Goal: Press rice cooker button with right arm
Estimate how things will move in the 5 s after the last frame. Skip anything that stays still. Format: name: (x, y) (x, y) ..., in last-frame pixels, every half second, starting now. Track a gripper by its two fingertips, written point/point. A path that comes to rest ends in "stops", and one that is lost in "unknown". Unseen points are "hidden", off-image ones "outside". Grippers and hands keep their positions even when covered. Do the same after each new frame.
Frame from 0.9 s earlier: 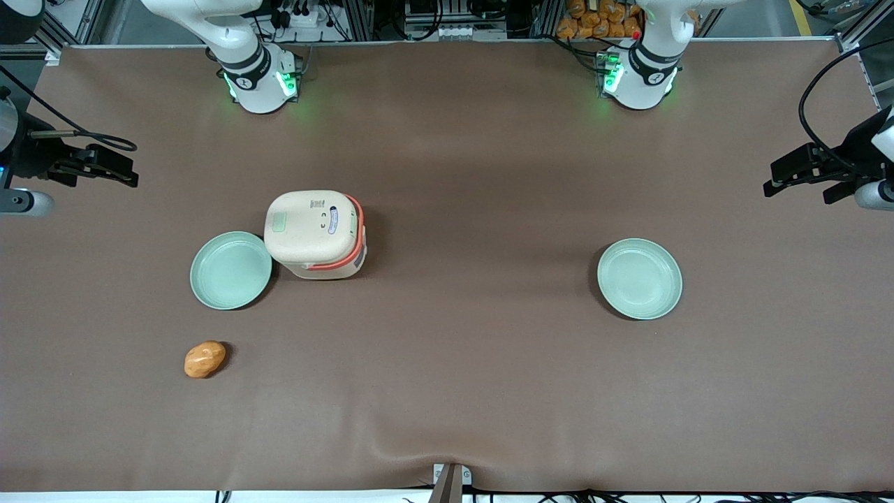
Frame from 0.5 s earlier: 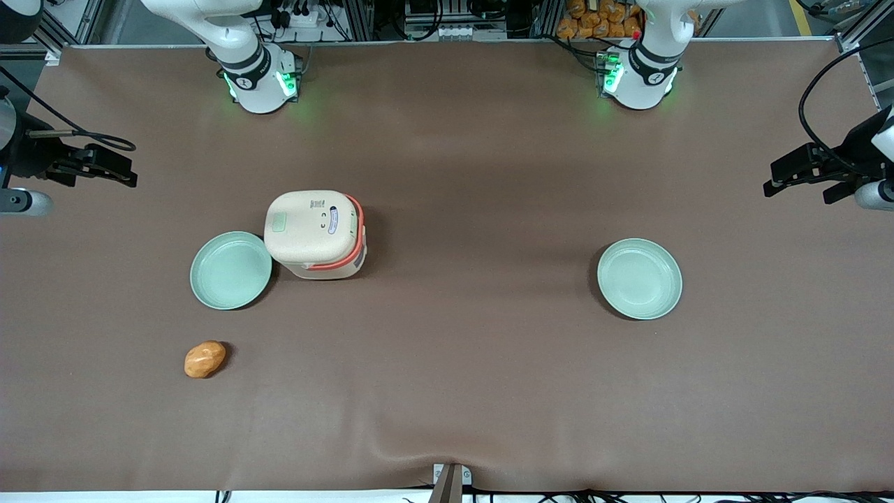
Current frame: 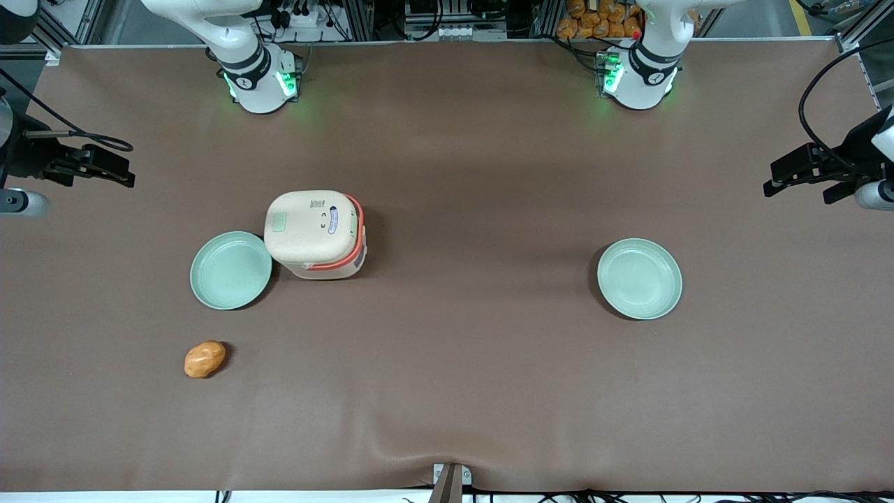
gripper: (78, 182)/(133, 182) (120, 187)/(176, 182) (190, 212)/(233, 207) (255, 224)/(261, 223) (266, 223)/(272, 222) (274, 224)/(277, 223) (276, 224)/(279, 224) (276, 225)/(279, 224) (268, 221)/(273, 220) (230, 217)/(262, 210) (165, 212)/(217, 204)

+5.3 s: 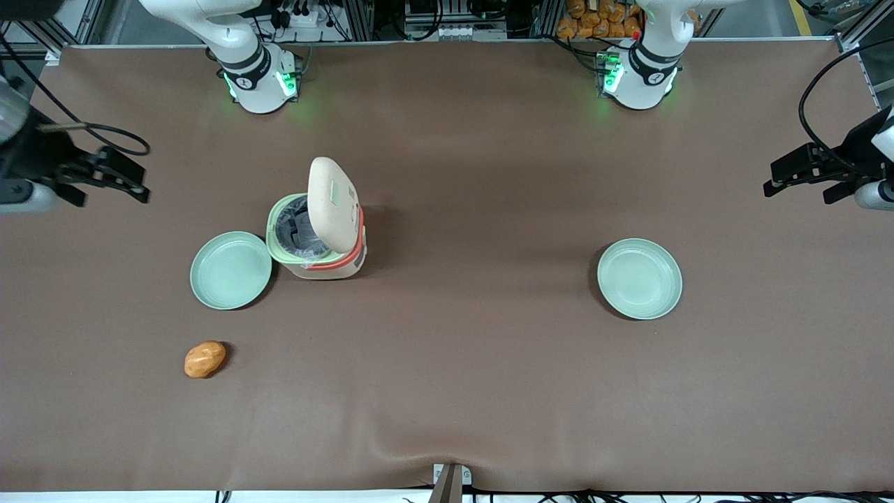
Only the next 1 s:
gripper: (91, 203)/(149, 199) (55, 198)/(114, 194) (55, 190)/(114, 187)

